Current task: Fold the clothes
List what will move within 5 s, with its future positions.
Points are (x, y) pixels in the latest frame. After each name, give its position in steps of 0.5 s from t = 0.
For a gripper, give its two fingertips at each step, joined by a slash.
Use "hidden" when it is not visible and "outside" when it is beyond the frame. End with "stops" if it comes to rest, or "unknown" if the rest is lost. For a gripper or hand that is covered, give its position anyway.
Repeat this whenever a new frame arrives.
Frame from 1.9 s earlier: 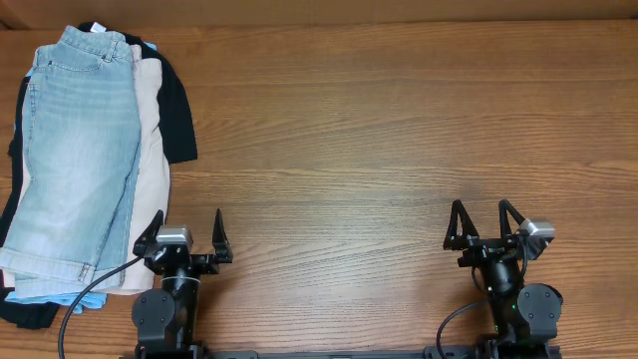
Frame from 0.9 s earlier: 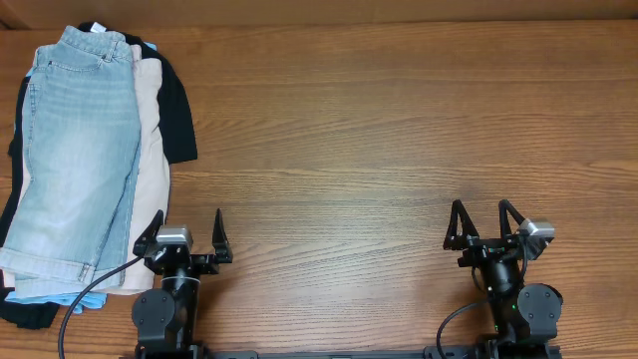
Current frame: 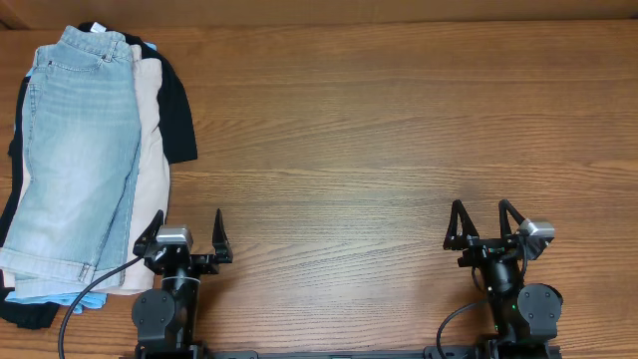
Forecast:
light blue denim shorts: (77, 162) (77, 162) (77, 162) (77, 162) (77, 162) (77, 162) (77, 162) (78, 158) (157, 133) (411, 150) (411, 163)
robot's left gripper: (164, 213)/(217, 211) (161, 209)/(216, 209) (123, 144)/(190, 145) (97, 63)/(163, 67) (15, 109)/(66, 98) (25, 143)/(63, 131) (38, 135)/(61, 128) (58, 124)/(59, 123) (205, 37)/(206, 37) (392, 117)/(400, 124) (342, 93)/(372, 113)
robot's right gripper: (456, 201)/(501, 202) (452, 202)/(497, 194) (463, 156)/(514, 151) (434, 100)/(478, 111) (421, 117)/(463, 127) (414, 126)/(454, 134) (407, 129)/(444, 134) (412, 127)/(442, 132) (496, 98)/(525, 112) (549, 107)/(577, 126) (514, 112)/(544, 130)

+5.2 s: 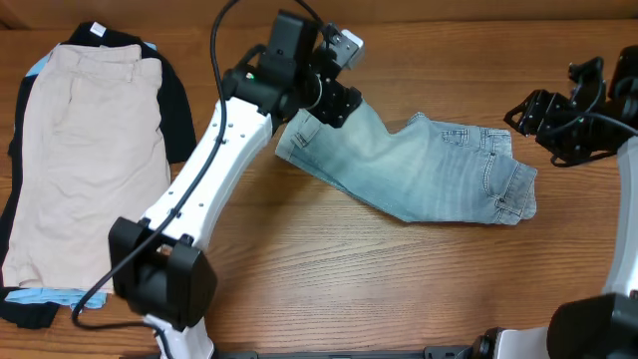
light blue denim shorts: (411, 169) (411, 169) (411, 169) (411, 168) (405, 162) (381, 144) (382, 150) (381, 149) (379, 149) (379, 153) (379, 181)
robot's left gripper: (329, 77)/(359, 101) (312, 124)/(331, 136) (301, 112)/(324, 125) (312, 121)/(321, 125) (317, 92)/(317, 92) (298, 103)/(298, 103) (287, 136)/(287, 136) (290, 124)/(290, 125) (259, 61)/(259, 61) (167, 6)/(168, 6) (135, 62)/(136, 62)
robot's right gripper: (506, 119)/(536, 138) (506, 121)/(537, 140) (506, 120)/(538, 140) (507, 119)/(538, 138) (507, 120)/(538, 139) (499, 142)/(529, 160) (489, 158)/(515, 174) (493, 162)/(499, 167) (518, 129)/(518, 130) (588, 113)/(589, 113) (597, 179)/(597, 179)

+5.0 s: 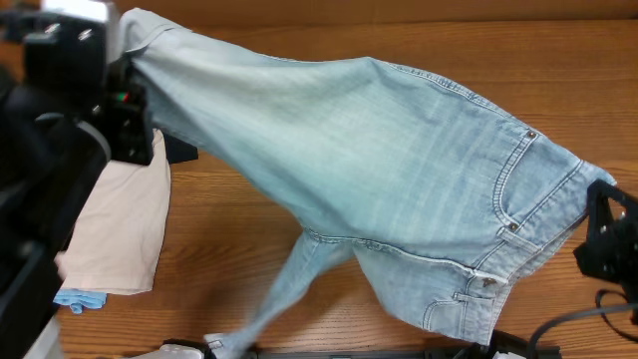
light blue denim shorts: (379, 182) (385, 168) (390, 159) (389, 158) (389, 158) (389, 158) (386, 156) (381, 152) (376, 148) (368, 139) (365, 139)
robot's left gripper: (129, 63)/(130, 63) (234, 56)/(234, 56) (241, 42)/(284, 52) (229, 61)/(280, 74) (277, 152)/(321, 172) (316, 237)/(347, 259) (313, 263)/(333, 277) (324, 266)/(325, 266) (285, 161)/(285, 161) (242, 93)/(268, 100) (207, 127)/(256, 125)
robot's right gripper: (598, 181)/(598, 182) (549, 122)/(549, 122) (492, 97)/(527, 118) (506, 110)/(543, 138) (517, 147)/(563, 176) (516, 146)/(559, 171) (515, 145)/(558, 170) (516, 144)/(558, 169) (515, 145)/(554, 169) (491, 154)/(525, 176) (443, 203)/(475, 222)

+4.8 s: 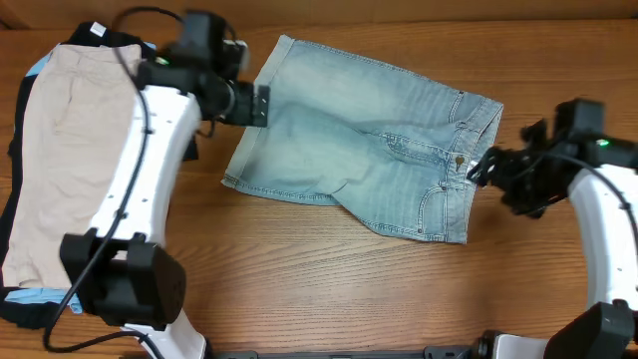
light blue denim shorts: (365, 139) (365, 139) (369, 155) (379, 170) (379, 170) (379, 170) (379, 170) (379, 168) (379, 163) (380, 155) (382, 148)
robot's left gripper: (215, 111)/(264, 112) (212, 152)/(260, 148) (216, 167)/(262, 164) (218, 176)/(264, 174) (221, 210)/(258, 193) (230, 220)/(247, 201) (240, 211)/(240, 211) (237, 207)/(238, 207) (208, 157)/(208, 157) (197, 131)/(197, 130) (254, 76)/(254, 76)
robot's right gripper: (465, 179)/(499, 200) (438, 226)/(461, 243) (463, 259)/(464, 260) (470, 222)/(497, 246) (479, 217)/(512, 260) (471, 235)/(498, 276) (472, 260)/(486, 291) (474, 266)/(476, 273) (475, 258)/(476, 259) (487, 257)/(488, 258) (500, 220)/(501, 221)

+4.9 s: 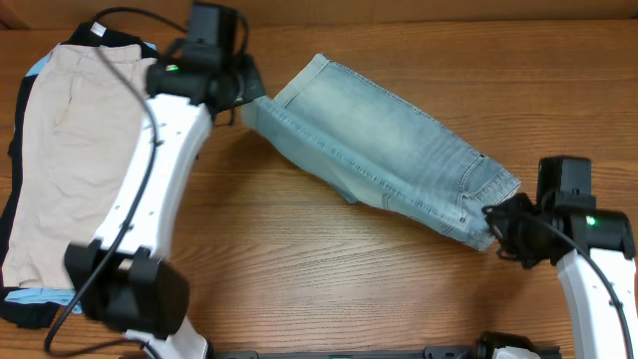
light blue denim shorts: (381, 149) (388, 146) (391, 146) (391, 146) (391, 146) (392, 147) (380, 154) (360, 161) (352, 163) stops
robot's left gripper: (242, 84)/(242, 84) (284, 46)/(288, 45) (275, 51)/(319, 43) (267, 62)/(313, 67) (272, 64)/(313, 78) (308, 104)/(313, 107) (288, 136)/(288, 136) (250, 173)/(254, 174) (251, 118)/(274, 120) (222, 120)/(251, 121) (214, 126)/(239, 125)
robot's right gripper: (496, 228)/(497, 230) (507, 189)/(508, 190) (497, 146)/(525, 185) (466, 174)/(491, 190) (438, 179)/(468, 197) (431, 174)/(470, 197) (450, 154)/(488, 180) (475, 153)/(514, 179) (464, 170)/(495, 189) (461, 172)/(486, 189) (466, 182)/(468, 183)

